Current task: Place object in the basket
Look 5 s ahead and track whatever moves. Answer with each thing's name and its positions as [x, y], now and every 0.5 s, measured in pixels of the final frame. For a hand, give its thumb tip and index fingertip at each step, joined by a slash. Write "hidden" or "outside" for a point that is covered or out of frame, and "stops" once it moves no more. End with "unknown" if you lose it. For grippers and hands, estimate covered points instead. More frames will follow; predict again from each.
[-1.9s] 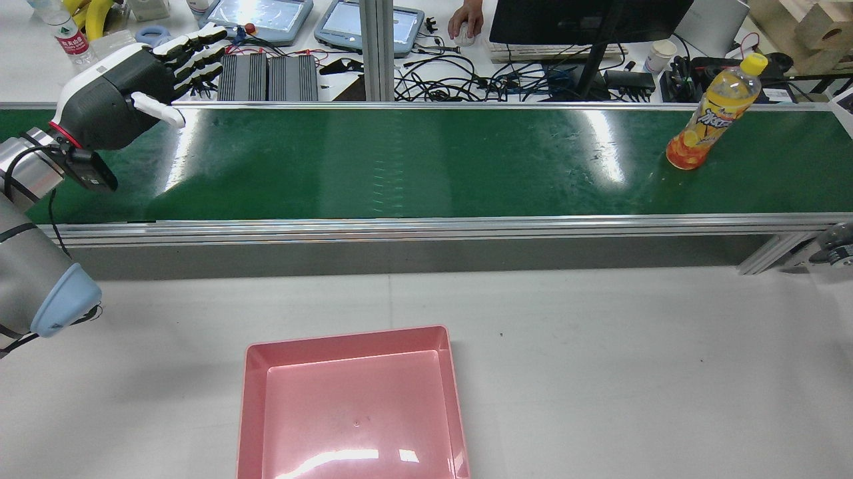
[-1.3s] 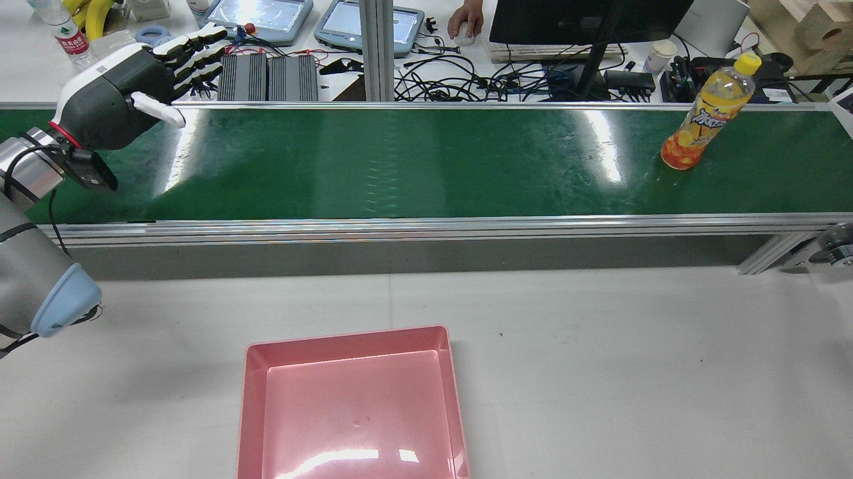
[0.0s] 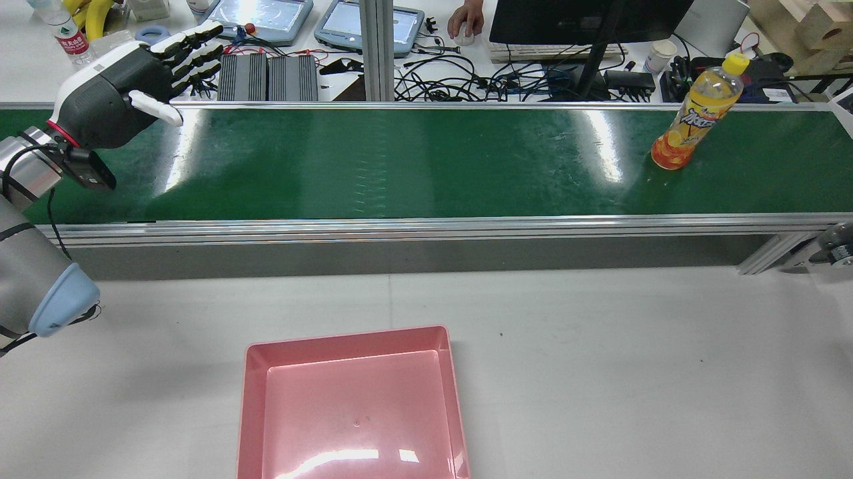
orange drink bottle with yellow cap: [697, 113] [693, 113] [689, 113] [684, 113] [680, 113] [675, 113] [671, 113] [666, 113] [661, 113] [656, 113] [651, 113]

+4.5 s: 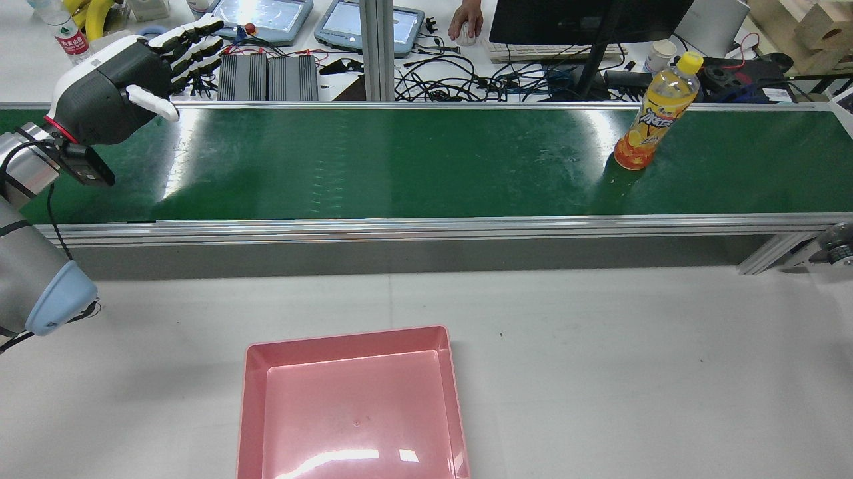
orange drink bottle with yellow cap: [656, 113] [651, 113] [647, 113] [642, 113] [638, 113] [633, 113] [629, 113] [625, 113] [620, 113] [616, 113] [611, 113]
black and white robot hand (left): [177, 117]/[224, 23] [178, 117]/[225, 21] [178, 120]/[225, 23] [177, 119]/[224, 23] [174, 114]/[222, 17] [169, 108]/[218, 8] stops
human hand (right): [453, 37]/[472, 36] [453, 37]/[472, 36] [453, 36]/[471, 36] [452, 36]/[471, 36] [453, 27]/[474, 24] [454, 13]/[480, 5] outside outside outside outside outside

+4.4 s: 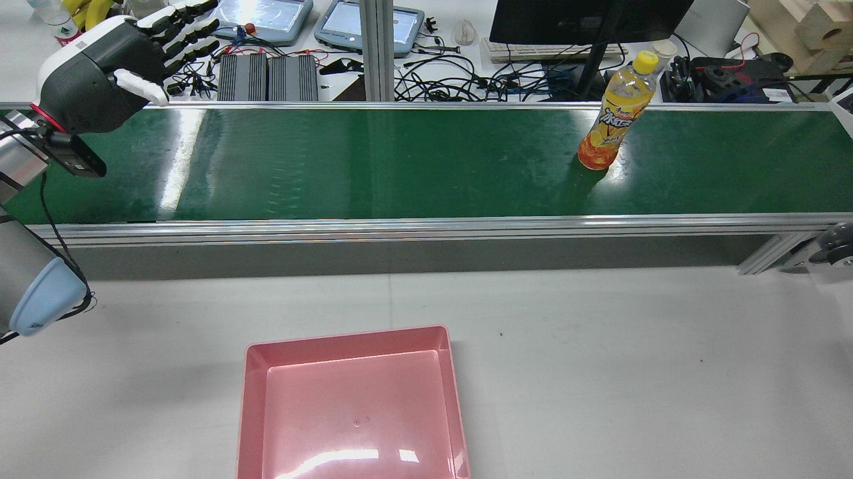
orange drink bottle with yellow cap: [617, 113] [612, 113] [608, 113] [603, 113] [598, 113] [594, 113] [589, 113] [585, 113] [580, 113] [575, 113] [570, 112]

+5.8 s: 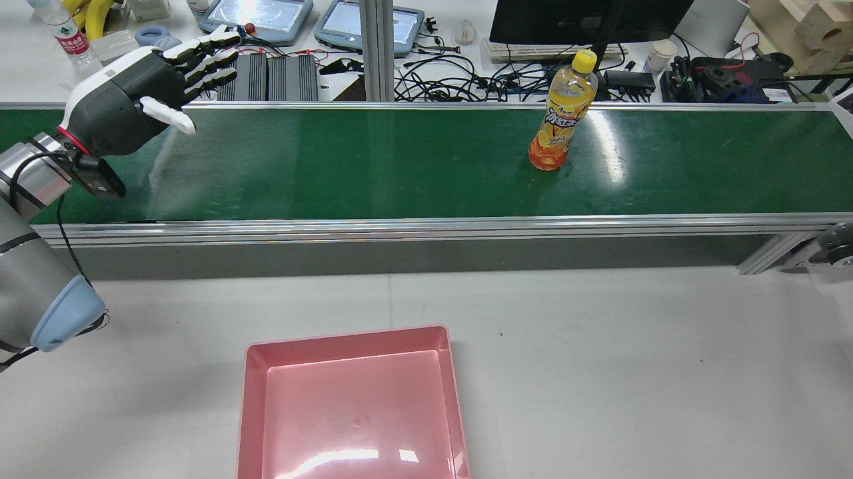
orange drink bottle with yellow cap: [562, 112] [557, 112] [553, 112] [548, 112] [543, 112] [539, 112] [534, 112] [529, 112] [524, 112] [520, 112] [515, 112]

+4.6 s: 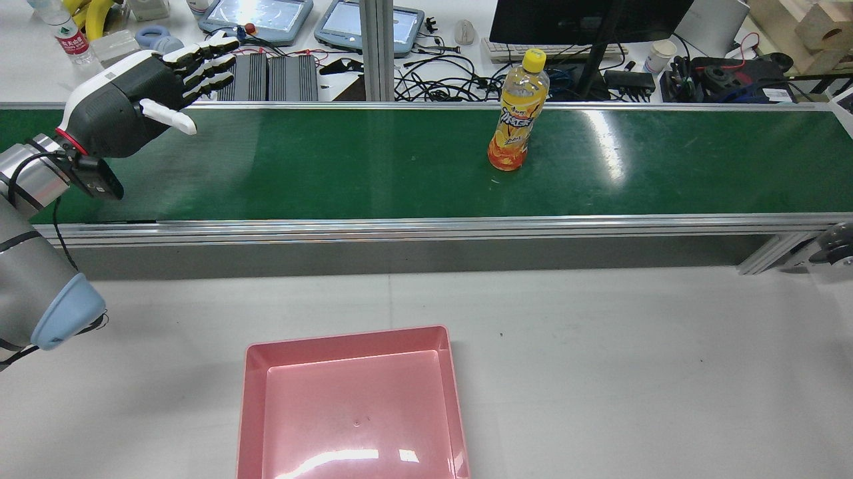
orange drink bottle with yellow cap: [518, 112] [513, 112] [508, 112] [503, 112] [498, 112] [494, 112] [489, 112] [484, 112] [480, 112] [474, 112] [469, 112]

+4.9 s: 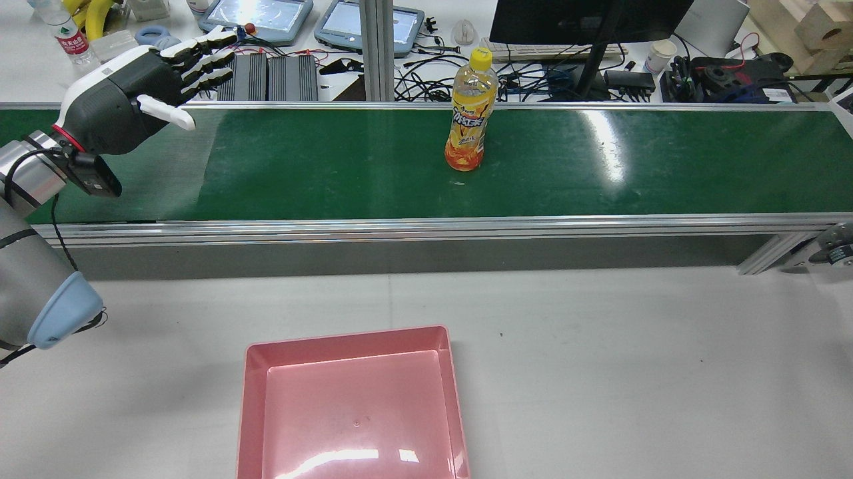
orange drink bottle with yellow cap: [471, 112] [466, 112] [461, 112] [455, 112] [450, 112] [446, 111] [441, 110] [435, 110] [430, 110] [425, 110] [420, 110]
black and white robot hand (left): [192, 128]/[237, 37] [194, 124]/[237, 32] [194, 122]/[236, 28] [193, 121]/[234, 25] [190, 118]/[232, 23] stops

